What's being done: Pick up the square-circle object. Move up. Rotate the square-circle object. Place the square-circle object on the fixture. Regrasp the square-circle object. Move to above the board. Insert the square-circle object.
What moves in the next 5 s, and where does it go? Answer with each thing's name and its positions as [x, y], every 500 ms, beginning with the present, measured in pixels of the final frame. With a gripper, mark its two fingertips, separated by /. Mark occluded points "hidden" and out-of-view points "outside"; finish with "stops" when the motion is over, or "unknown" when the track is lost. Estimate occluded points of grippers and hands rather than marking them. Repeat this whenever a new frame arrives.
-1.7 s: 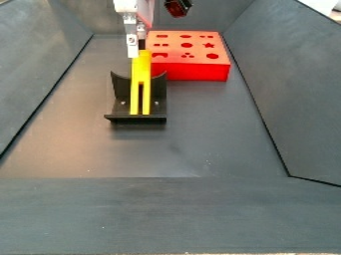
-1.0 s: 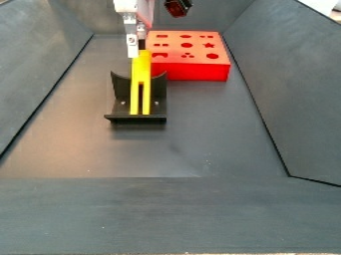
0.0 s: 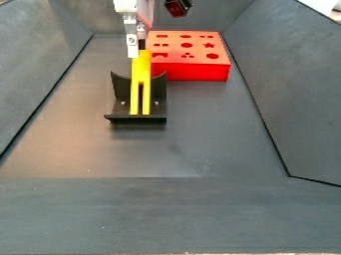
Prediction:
yellow two-pronged square-circle peg: [141, 81] [140, 77] [144, 71] [175, 45] [214, 21] [223, 20] [224, 18] [223, 19] [222, 20] [221, 23] [219, 39]
gripper: [141, 57]/[135, 57] [141, 57]/[135, 57] [143, 53]/[141, 52] [172, 27]/[172, 23] [211, 1]/outside outside outside outside outside outside outside

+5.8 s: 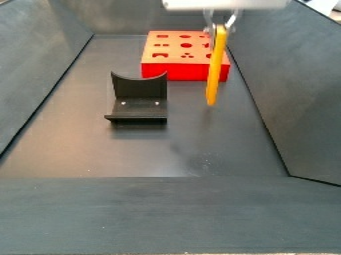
yellow two-pronged square-circle peg: [216, 65] [214, 76] stops
gripper: [226, 48]/[207, 48] [223, 59]/[205, 59] [223, 59]/[205, 59] [235, 50]/[193, 50] [243, 23]/[198, 21] [241, 21]/[201, 25] [235, 19]/[206, 28] [228, 17]/[214, 30] [221, 16]/[223, 31] [213, 16]/[232, 32] [207, 16]/[239, 31]

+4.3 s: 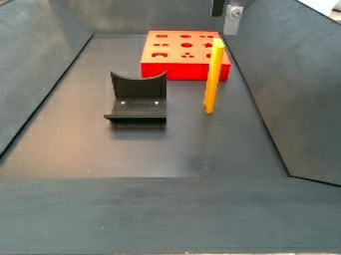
yellow two-pronged square-circle peg: [214, 76] [214, 76] [214, 76] [214, 76] [214, 76] [214, 76] [215, 76] [223, 64] [236, 38] [246, 12] [246, 5]
gripper: [216, 16]/[228, 32] [209, 16]/[236, 31] [203, 17]/[242, 30] [200, 19]/[245, 27] [199, 22]/[245, 25] [199, 33]/[244, 33] [196, 61]/[237, 61] [213, 53]/[233, 52] [225, 22]/[247, 20] outside outside

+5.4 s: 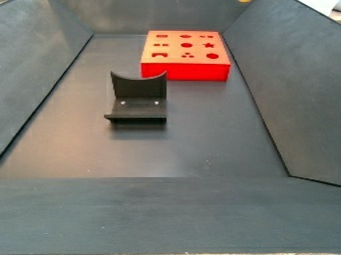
yellow two-pronged square-circle peg: [245, 0] hidden hidden hidden hidden hidden [196, 0] [201, 0] [207, 3] [210, 7] [211, 9]

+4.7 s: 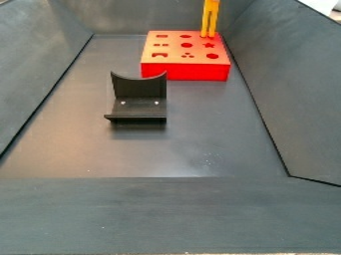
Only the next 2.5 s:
yellow two-pronged square-circle peg: [211, 9] [211, 10] [210, 13] [210, 15] [206, 19] [203, 24]
red board with shaped holes: [185, 55] [185, 55] [186, 55] [188, 54] [183, 55] [178, 55]
gripper: outside outside/[215, 0] [211, 3]/[212, 7] [212, 3]/[213, 7] [208, 9]/[209, 13] [205, 16]/[205, 20]

